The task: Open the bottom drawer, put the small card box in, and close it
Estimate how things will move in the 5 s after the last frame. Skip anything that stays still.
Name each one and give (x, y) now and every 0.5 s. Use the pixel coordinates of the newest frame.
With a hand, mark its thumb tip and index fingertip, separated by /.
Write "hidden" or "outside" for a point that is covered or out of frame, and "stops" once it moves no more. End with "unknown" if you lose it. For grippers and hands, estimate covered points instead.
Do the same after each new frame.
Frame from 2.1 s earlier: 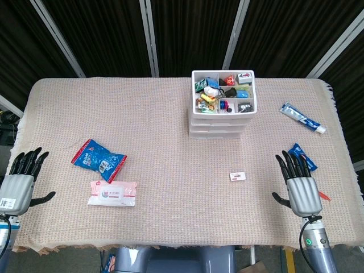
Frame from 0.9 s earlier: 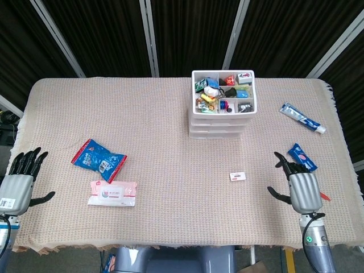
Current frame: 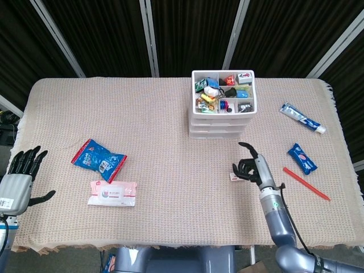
right robot hand: (234, 164)/(239, 143) (212, 158)/(219, 141) (207, 153)/(214, 139) (207, 148)/(214, 135) (209, 142)/(215, 131) (209, 138)/(213, 130) (209, 135)/(211, 130) (208, 134)/(210, 130) (208, 134)/(208, 130) (207, 139)/(208, 135) (206, 146)/(207, 141)

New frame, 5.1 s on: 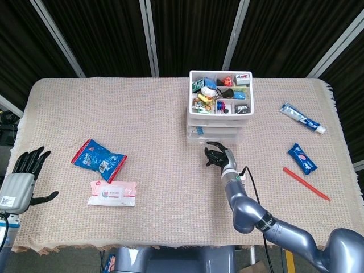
clear plastic drawer: (215, 133) (216, 133) (216, 133) (216, 133) (216, 133) (215, 135) (215, 139) (215, 142) stops
right robot hand: (206, 148)/(207, 143) (206, 156)/(216, 143) (215, 158)/(221, 140) (228, 152)/(232, 130) (226, 150)/(228, 133) (225, 152)/(226, 140) (225, 156)/(226, 147) (225, 161)/(227, 146) (224, 171)/(229, 144) (227, 187)/(231, 155) (228, 195)/(229, 169)

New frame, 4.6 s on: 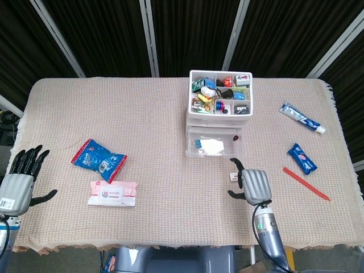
small white card box: (238, 176) (238, 176) (238, 176) (238, 176) (237, 178) (237, 178) (237, 164) (233, 148) (225, 146) (221, 150) (221, 150)
right robot hand: (229, 191)/(230, 159) (228, 196)/(229, 171) (231, 185)/(233, 166) (236, 183)/(238, 169) (237, 183)/(238, 172) (235, 183)/(237, 173) (236, 169)/(238, 158) (232, 153)/(234, 142) (229, 151)/(232, 131) (233, 160)/(234, 134) (246, 185)/(231, 163)

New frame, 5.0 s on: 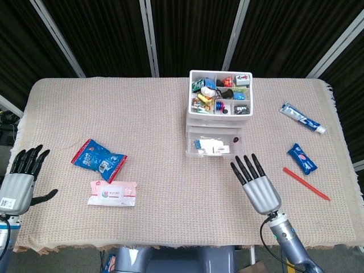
small white card box: (221, 150) (221, 150) (223, 147) (223, 145) (222, 141) (222, 142) (220, 140) (218, 136) (219, 131) hidden hidden
clear plastic drawer: (214, 143) (214, 143) (215, 141) (216, 139) (216, 135) (216, 136) (214, 135) (212, 131) (213, 126) (214, 123) (217, 124)
right robot hand: (246, 185)/(231, 163) (230, 191)/(216, 173) (225, 183)/(212, 166) (220, 176)/(208, 158) (217, 172)/(206, 153) (214, 176)/(203, 158) (210, 172)/(198, 154) (209, 164)/(198, 145) (216, 158)/(208, 139) (223, 151)/(216, 132) (227, 150)/(220, 131)

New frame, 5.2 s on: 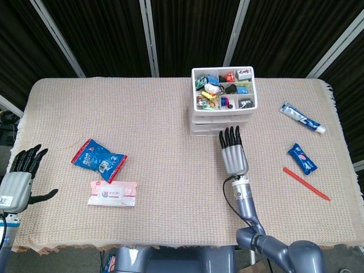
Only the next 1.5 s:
right robot hand: (227, 150)/(221, 131) (225, 149)/(218, 130) (227, 151)/(220, 132) (246, 160)/(236, 137)

